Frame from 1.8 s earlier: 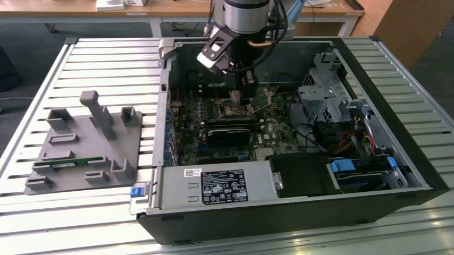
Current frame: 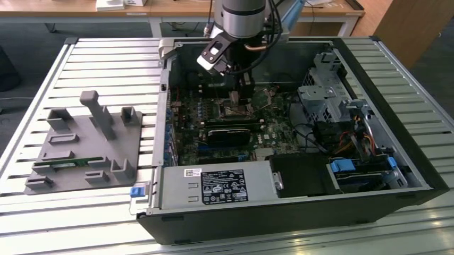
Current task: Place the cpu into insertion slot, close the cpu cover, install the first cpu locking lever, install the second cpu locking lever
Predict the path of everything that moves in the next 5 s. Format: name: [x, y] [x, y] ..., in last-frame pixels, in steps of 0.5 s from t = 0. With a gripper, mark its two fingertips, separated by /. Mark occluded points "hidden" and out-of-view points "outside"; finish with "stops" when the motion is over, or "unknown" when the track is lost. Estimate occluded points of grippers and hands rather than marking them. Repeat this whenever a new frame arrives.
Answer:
square silver CPU: [239, 97] [238, 99] [238, 100] [237, 100] [237, 101] [236, 102] [236, 103] stops
gripper: [242, 108]/[239, 96] [242, 110]/[238, 98] [241, 111]/[238, 99] [240, 112]/[238, 100] [239, 112]/[237, 100] [239, 113]/[236, 101] [238, 113]/[236, 102] [237, 115]/[234, 103] stops

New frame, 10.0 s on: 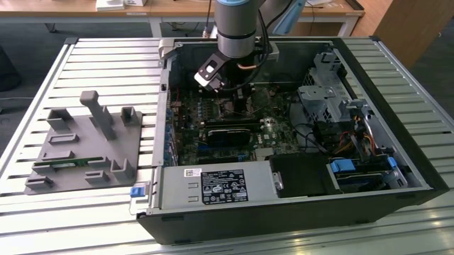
gripper: [237, 119]/[234, 106] [237, 119]/[234, 105] [237, 117]/[234, 104] [237, 115]/[235, 104] [237, 111]/[236, 106] [236, 108]/[236, 108] stops

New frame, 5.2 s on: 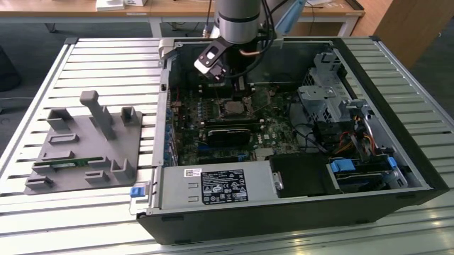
gripper: [237, 105]/[237, 105] [237, 104]/[237, 104] [237, 103]/[237, 103] [237, 102]/[237, 102] [238, 97]/[238, 97] [238, 95]/[238, 95] [238, 96]/[238, 96] [239, 96]/[239, 96] [242, 96]/[242, 96] [242, 92]/[242, 92] [242, 91]/[242, 91]

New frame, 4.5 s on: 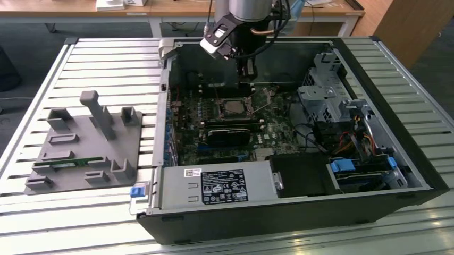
gripper: [242, 92]/[242, 92] [242, 91]/[242, 91] [245, 91]/[245, 91] [250, 92]/[250, 92] [251, 93]/[251, 92] [254, 93]/[254, 93] [256, 94]/[255, 93] [257, 94]/[256, 94] [259, 94]/[259, 94] [261, 95]/[261, 95] [264, 96]/[264, 96]

